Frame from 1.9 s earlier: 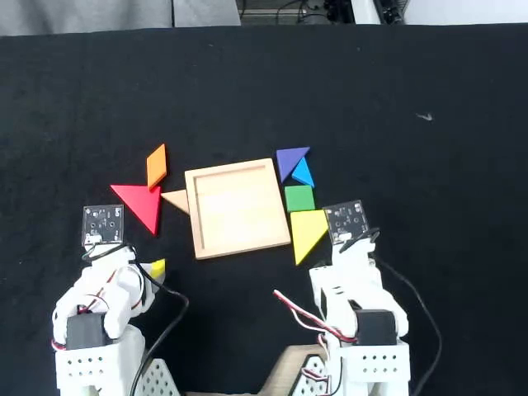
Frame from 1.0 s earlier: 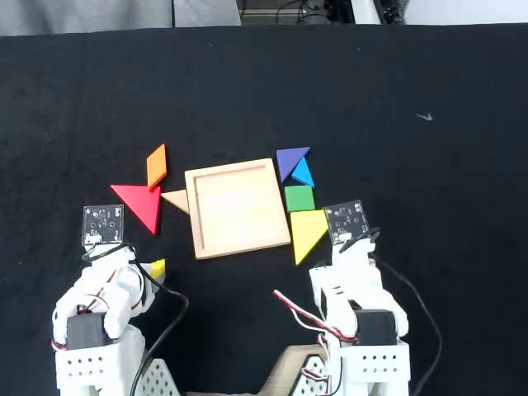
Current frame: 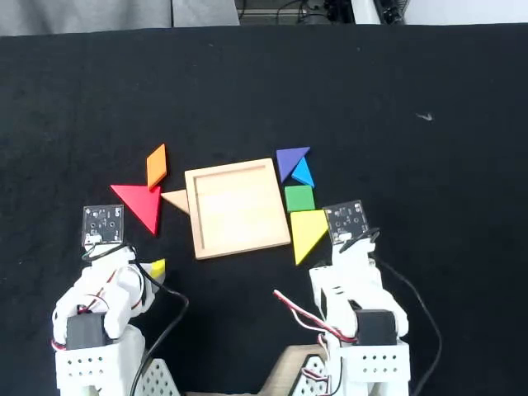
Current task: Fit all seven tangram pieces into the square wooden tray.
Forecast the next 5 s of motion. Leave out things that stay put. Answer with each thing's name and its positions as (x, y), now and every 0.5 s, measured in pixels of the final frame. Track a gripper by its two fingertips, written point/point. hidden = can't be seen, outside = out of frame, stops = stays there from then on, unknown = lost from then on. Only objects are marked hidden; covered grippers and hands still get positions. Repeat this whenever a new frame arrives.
left gripper: (120, 261)/(164, 260) (120, 261)/(164, 260) (116, 246)/(161, 243) (111, 231)/(158, 227) (110, 219)/(157, 221) (114, 203)/(162, 208) (122, 187)/(173, 193) (134, 195)/(182, 198) (131, 195)/(177, 195) (128, 194)/(172, 193) (126, 191)/(171, 189)
right gripper: (323, 262)/(330, 260) (323, 262)/(330, 260) (323, 262)/(330, 260) (323, 262)/(330, 260) (324, 247)/(331, 246) (325, 223)/(332, 222) (326, 218)/(333, 217) (324, 220)/(332, 218) (317, 202)/(329, 195) (306, 190)/(320, 181) (289, 190)/(303, 182)

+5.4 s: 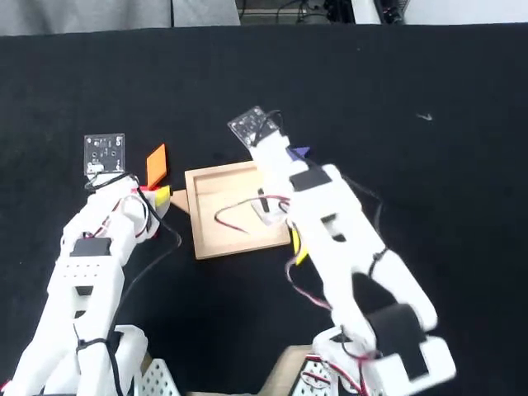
large yellow triangle: (309, 230) (309, 230) (309, 230) (311, 230) (317, 230) (323, 229) (324, 229) (324, 229) (324, 229) (324, 230) (323, 237)
purple triangle: (290, 160) hidden hidden hidden hidden hidden hidden (299, 149) stops
green square: hidden hidden (299, 198) (301, 198) (307, 198) (312, 198) stops
right gripper: (275, 190)/(289, 183) (272, 182)/(287, 175) (270, 175)/(285, 168) (271, 171)/(281, 167) (278, 170)/(289, 167) (286, 169)/(296, 168) (285, 164)/(299, 162) (324, 174)/(339, 166) (352, 186)/(365, 176) (350, 200)/(362, 190) (346, 227)/(357, 216)

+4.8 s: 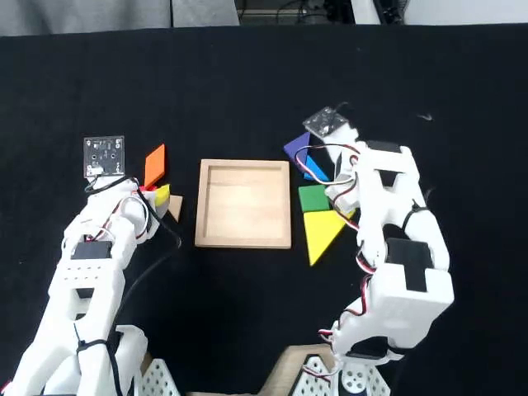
large yellow triangle: (324, 230) (321, 247) (320, 253) (320, 253) (320, 253) (319, 254) (319, 250) (297, 226) (255, 214) (243, 205) (239, 209)
right gripper: (344, 214)/(356, 203) (349, 248)/(359, 235) (337, 260)/(347, 245) (311, 268)/(325, 243) (314, 266)/(328, 234) (314, 265)/(327, 235) (314, 261)/(327, 231) (294, 238)/(302, 208) (254, 225)/(257, 195) (242, 217)/(244, 186) (237, 221)/(241, 190)

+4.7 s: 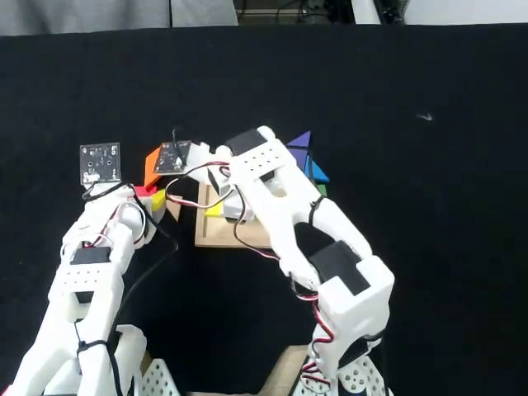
large yellow triangle: (242, 205) (237, 212) (245, 228) (244, 229) (244, 229) (244, 229) (242, 232) (240, 235) stops
right gripper: (241, 216)/(243, 186) (235, 224)/(239, 193) (243, 241)/(247, 206) (239, 236)/(243, 198) (247, 213)/(256, 186) (250, 201)/(260, 181) (246, 206)/(254, 186) (243, 209)/(250, 190) (267, 187)/(279, 169) (300, 193)/(318, 183) (319, 204)/(340, 200)

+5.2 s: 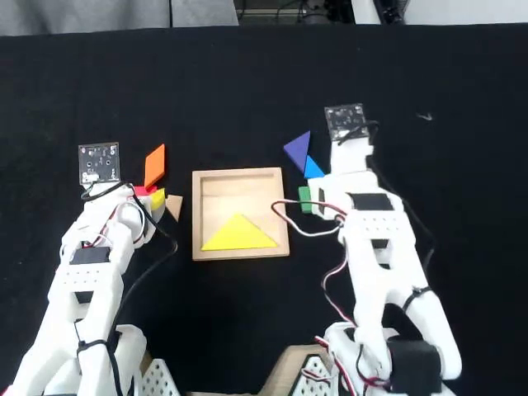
left gripper: (120, 192)/(164, 189) (112, 191)/(157, 186) (104, 190)/(149, 184) (100, 193)/(139, 187) (96, 193)/(122, 187) (98, 199)/(142, 192) (100, 186)/(141, 177) (101, 172)/(140, 161) (107, 161)/(143, 149) (127, 161)/(162, 150) (131, 163)/(163, 153)

